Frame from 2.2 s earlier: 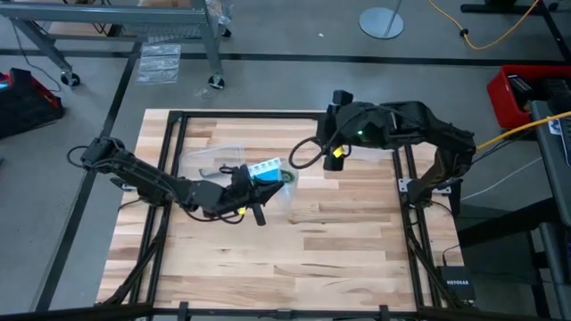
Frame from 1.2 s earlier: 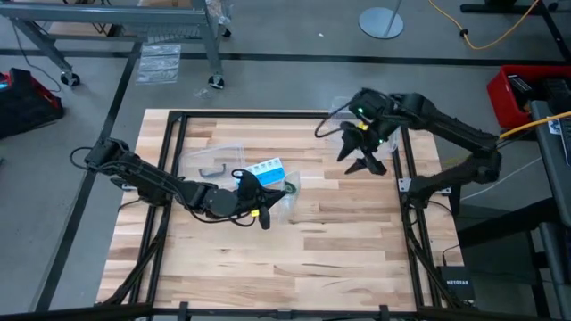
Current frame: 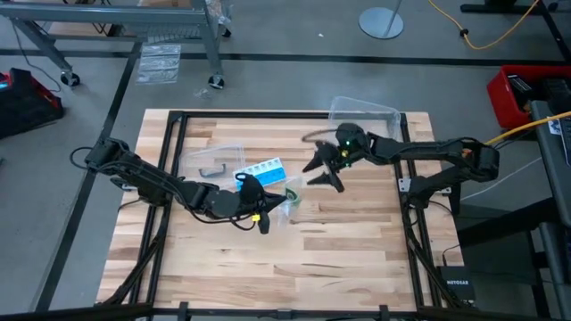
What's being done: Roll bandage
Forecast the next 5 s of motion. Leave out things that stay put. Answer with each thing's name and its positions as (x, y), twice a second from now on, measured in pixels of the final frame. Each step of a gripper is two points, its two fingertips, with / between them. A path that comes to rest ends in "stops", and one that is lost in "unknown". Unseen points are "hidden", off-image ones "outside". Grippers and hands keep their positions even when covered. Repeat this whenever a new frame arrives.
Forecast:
clear zip bag with green bandage roll: (291, 199) (291, 201) (293, 206) (292, 210) (288, 213) (289, 213) (289, 212) (288, 208) (287, 189) (295, 177) (299, 180)
robot's left gripper: (286, 197)/(286, 197) (286, 198)/(286, 198) (285, 203)/(285, 203) (283, 211)/(283, 211) (282, 214)/(282, 214) (282, 213)/(282, 213) (283, 211)/(283, 211) (283, 209)/(283, 209) (285, 178)/(288, 185) (283, 185)/(287, 196) (279, 185)/(283, 194)
robot's right gripper: (307, 184)/(303, 172) (298, 185)/(296, 170) (302, 194)/(297, 180) (304, 196)/(299, 182) (304, 199)/(298, 186) (303, 202)/(296, 189) (297, 207)/(291, 196) (293, 198)/(292, 198) (297, 179)/(297, 178) (310, 164)/(310, 164) (315, 173)/(315, 173)

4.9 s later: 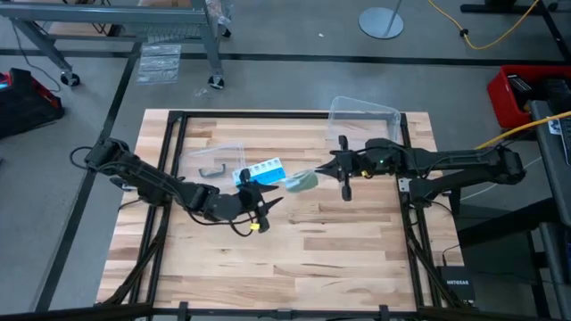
clear zip bag with green bandage roll: (299, 180) (298, 182) (298, 181) (297, 183) (297, 185) (297, 185) (297, 185) (298, 185) (295, 190) (292, 194) (289, 199)
robot's left gripper: (279, 187)/(283, 196) (281, 185)/(285, 194) (284, 177)/(288, 186) (282, 181)/(286, 190) (282, 181)/(286, 189) (282, 175)/(287, 183) (285, 180)/(287, 185) (286, 185)/(286, 185) (285, 188)/(285, 188) (283, 189)/(283, 189) (284, 194)/(284, 194)
robot's right gripper: (315, 171)/(315, 170) (315, 173)/(315, 173) (314, 173)/(314, 173) (311, 174)/(311, 174) (312, 176)/(312, 176) (312, 181)/(312, 180) (312, 181)/(312, 181) (312, 180)/(312, 180) (313, 185)/(311, 178) (303, 191)/(301, 182) (282, 198)/(280, 189)

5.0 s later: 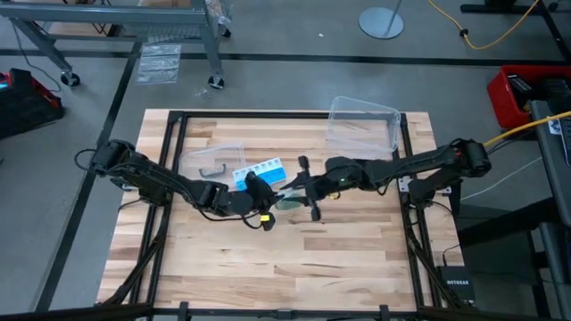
clear zip bag with green bandage roll: (289, 199) (286, 201) (286, 201) (285, 202) (285, 203) (283, 204) (282, 206) (279, 207) (281, 208) (281, 212) (278, 217)
robot's left gripper: (284, 194)/(284, 194) (285, 196)/(285, 196) (284, 196)/(284, 196) (284, 196)/(284, 196) (284, 198)/(284, 198) (284, 197)/(284, 197) (284, 197)/(284, 197) (284, 200)/(284, 200) (288, 200)/(288, 200) (288, 203)/(288, 203) (283, 208)/(283, 208)

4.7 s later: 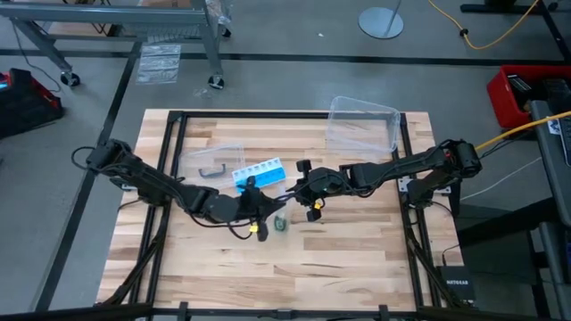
clear zip bag with green bandage roll: (280, 214) (277, 218) (274, 219) (276, 202) (278, 185) (283, 168) (309, 143) (334, 125) (344, 121) stops
robot's left gripper: (286, 205)/(286, 205) (281, 208)/(281, 208) (277, 209)/(277, 209) (276, 204)/(276, 204) (274, 187)/(274, 187) (285, 158)/(285, 158) (307, 132)/(307, 132) (340, 110)/(340, 110) (348, 106)/(348, 106) (345, 109)/(348, 112) (344, 99)/(349, 104)
robot's right gripper: (288, 192)/(288, 190) (288, 192)/(288, 190) (286, 192)/(286, 188) (287, 176)/(287, 165) (299, 166)/(301, 155) (339, 150)/(343, 138) (358, 150)/(362, 139) (365, 144)/(371, 135) stops

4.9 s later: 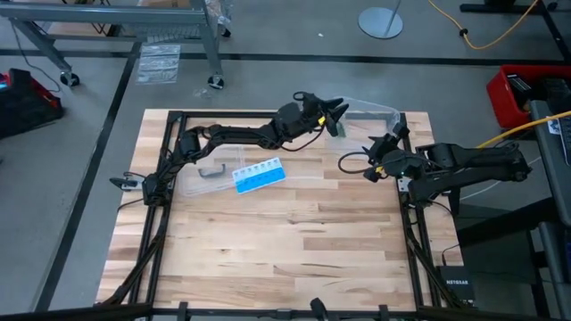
robot's left gripper: (344, 100)/(349, 105) (344, 102)/(349, 108) (339, 107)/(344, 112) (343, 113)/(348, 118) (320, 117)/(324, 127) (252, 152)/(256, 161) (226, 179)/(230, 188) (226, 190)/(230, 198) (225, 194)/(230, 201) (226, 189)/(232, 195) (225, 182)/(231, 188)
robot's right gripper: (363, 147)/(369, 138) (364, 147)/(370, 138) (364, 147)/(370, 138) (364, 147)/(370, 138) (364, 148)/(369, 139) (363, 148)/(369, 139) (361, 154)/(365, 145) (358, 163)/(361, 154) stops

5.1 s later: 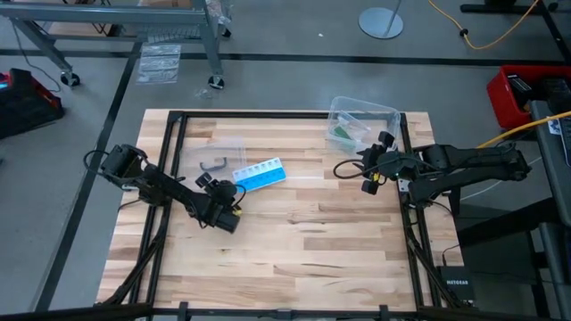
clear plastic lid with gray handle: (213, 164) (213, 164) (213, 164) (213, 164) (213, 164) (213, 164) (214, 164) (215, 162) (216, 161) (226, 156) (239, 145)
robot's left gripper: (226, 181)/(232, 187) (235, 188)/(240, 195) (236, 186)/(240, 193) (235, 177)/(238, 184) (233, 175)/(236, 182) (232, 174)/(235, 181) (227, 172)/(230, 179) (226, 168)/(229, 174) (230, 172)/(231, 173) (243, 170)/(244, 172) (249, 158)/(250, 160)

